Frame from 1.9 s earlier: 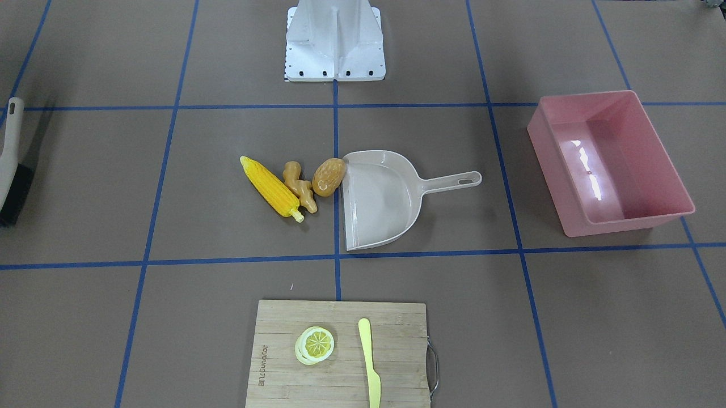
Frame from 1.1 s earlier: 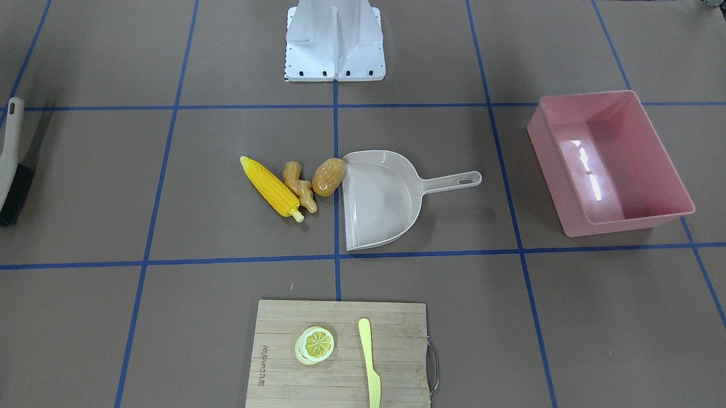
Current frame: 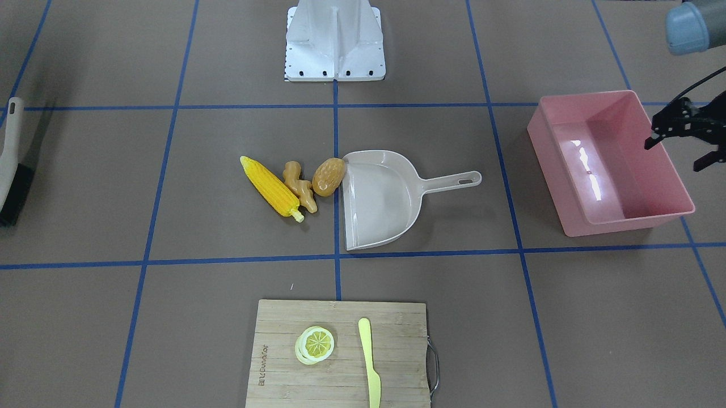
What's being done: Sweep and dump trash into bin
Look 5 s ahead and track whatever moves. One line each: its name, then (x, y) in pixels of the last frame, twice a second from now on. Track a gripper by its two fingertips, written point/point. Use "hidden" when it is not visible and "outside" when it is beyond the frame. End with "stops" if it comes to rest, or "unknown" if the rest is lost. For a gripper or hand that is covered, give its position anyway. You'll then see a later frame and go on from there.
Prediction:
white brush with black bristles: (11, 170) (11, 170) (11, 170) (11, 170) (11, 170) (11, 170) (11, 170) (16, 168) (26, 162) (40, 157) (127, 148)
robot's left gripper: (660, 173)/(617, 151) (526, 193)/(492, 160) (479, 185)/(454, 148) (470, 180)/(452, 142) (456, 198)/(443, 161) (435, 203)/(425, 169) (432, 204)/(422, 171) (427, 205)/(417, 173) stops
robot's right gripper: outside outside outside outside (4, 115)/outside (13, 124)/outside (29, 125)/outside (41, 125)/(5, 123) (34, 124)/(22, 124) (70, 102)/(58, 102) (157, 89)/(147, 89)

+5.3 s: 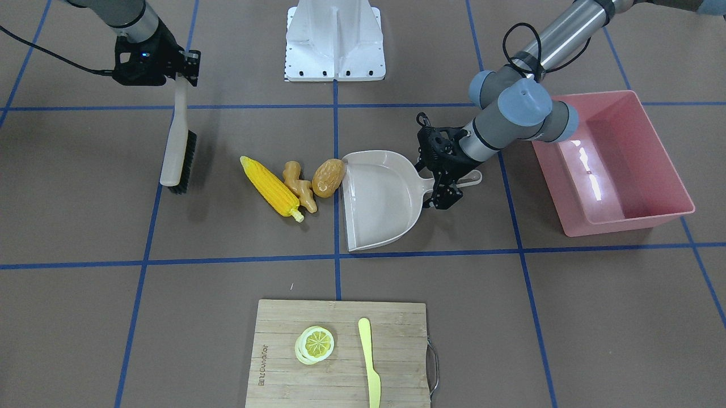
white brush with black bristles: (178, 143) (197, 143) (216, 144) (229, 147) (228, 155) (239, 162) (266, 163) (286, 162) (305, 161) (323, 159) (338, 157)
yellow corn cob: (271, 188) (271, 189) (271, 189) (271, 189) (271, 189) (274, 188) (285, 187) (305, 186) (325, 185) (344, 185) (361, 187)
tan ginger root: (299, 186) (299, 186) (299, 186) (299, 186) (299, 186) (301, 187) (309, 188) (328, 187) (347, 186) (364, 184) (376, 181)
brown potato: (329, 177) (329, 177) (328, 178) (328, 178) (328, 178) (329, 179) (336, 181) (354, 181) (373, 181) (389, 182) (400, 182)
robot's right gripper: (196, 88)/(185, 88) (238, 89)/(227, 89) (249, 93)/(238, 93) (243, 89)/(231, 88) (233, 103)/(222, 102) (243, 111)/(232, 110) (272, 111)/(261, 111) (294, 106)/(283, 107) (310, 107)/(299, 107) (328, 107)/(317, 108) (345, 104)/(334, 104)

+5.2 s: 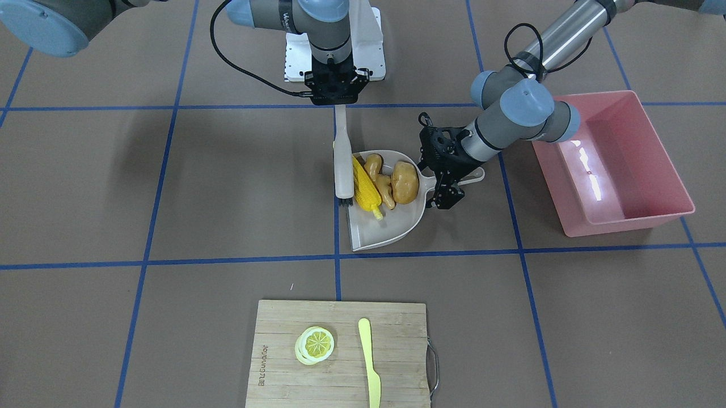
white brush with black bristles: (343, 156) (357, 158) (371, 159) (378, 165) (370, 170) (303, 177) (215, 186) (107, 195) (65, 187) (22, 180) (2, 177)
white dustpan: (392, 196) (393, 196) (394, 196) (393, 196) (392, 196) (390, 196) (388, 196) (386, 196) (385, 195) (385, 193) (420, 187)
yellow corn cob: (366, 188) (369, 190) (372, 192) (373, 197) (370, 197) (368, 197) (367, 197) (365, 197) (364, 196) (363, 194) (398, 188)
tan ginger root: (380, 180) (384, 180) (387, 180) (387, 181) (384, 181) (381, 181) (378, 180) (375, 180) (374, 179) (374, 177) (405, 171)
brown potato: (404, 182) (406, 184) (408, 185) (408, 185) (405, 186) (403, 186) (401, 186) (399, 184) (400, 183) (400, 182) (434, 173)
robot's left gripper: (424, 206)/(415, 174) (425, 206)/(415, 174) (425, 206)/(416, 174) (426, 206)/(416, 174) (424, 204)/(415, 172) (423, 204)/(413, 172) (421, 202)/(413, 175) (417, 197)/(413, 183) (415, 191)/(414, 189) (413, 189)/(413, 188) (437, 189)/(436, 189)
robot's right gripper: (349, 103)/(338, 104) (365, 105)/(353, 105) (376, 106)/(365, 107) (385, 109)/(373, 110) (380, 111)/(368, 112) (335, 108)/(322, 108) (232, 122)/(219, 123) (117, 138)/(103, 138) (38, 135)/(25, 136) (10, 125)/outside (14, 129)/(3, 130)

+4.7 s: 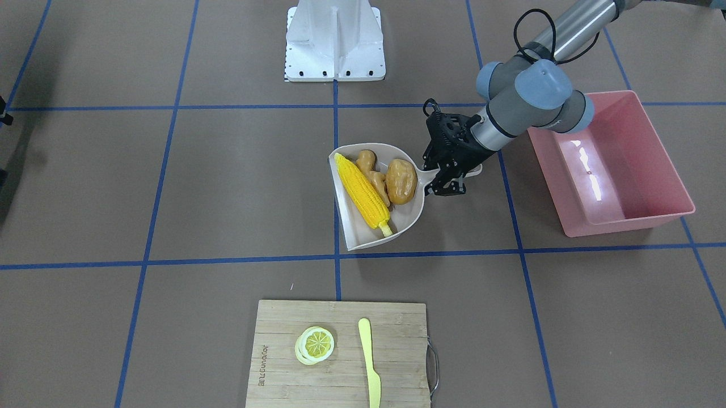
white dustpan: (385, 193) (454, 181) (523, 170) (590, 157) (652, 140) (695, 130) (708, 133) (708, 135) (694, 137) (658, 143) (573, 161)
yellow corn cob: (363, 194) (432, 183) (501, 173) (567, 161) (627, 144) (648, 145) (608, 174) (587, 190) stops
tan ginger root: (373, 177) (436, 165) (498, 153) (560, 141) (622, 128) (653, 137) (635, 179) (627, 203) (629, 208) stops
brown potato: (400, 181) (466, 165) (532, 150) (597, 134) (663, 121) (683, 123) (631, 150) (601, 160) (594, 150) hidden (591, 146)
robot's left gripper: (419, 189)/(419, 188) (469, 181)/(468, 181) (562, 157)/(561, 156) (647, 119)/(647, 119) (709, 106)/(708, 106) outside outside outside outside (708, 125)/(707, 125) (608, 149)/(608, 149)
robot's right gripper: (11, 127)/(0, 128) (17, 130)/(6, 131) (20, 131)/(9, 132) (22, 129)/outside outside outside outside outside outside outside outside

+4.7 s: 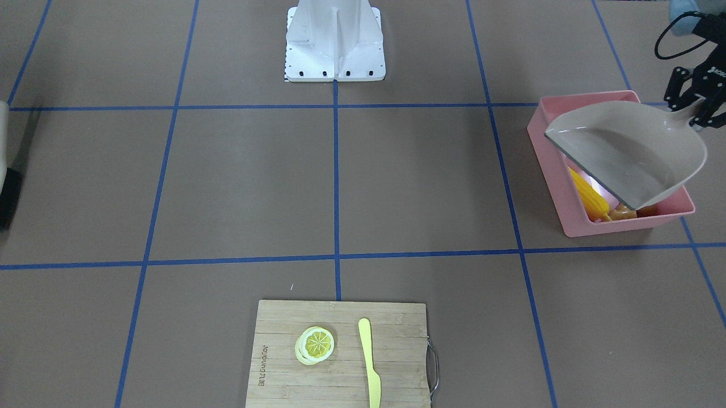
white dustpan: (633, 148) (526, 171) (465, 183) (405, 195) (394, 205) (388, 211) stops
robot's left gripper: (661, 136)/(660, 135) (560, 163)/(560, 163) (476, 182)/(476, 181) (439, 194)/(439, 194) (421, 208)/(421, 208) (426, 219)/(422, 196) (472, 218)/(460, 183) (581, 238)/(549, 203) (704, 207)/(660, 180) outside outside

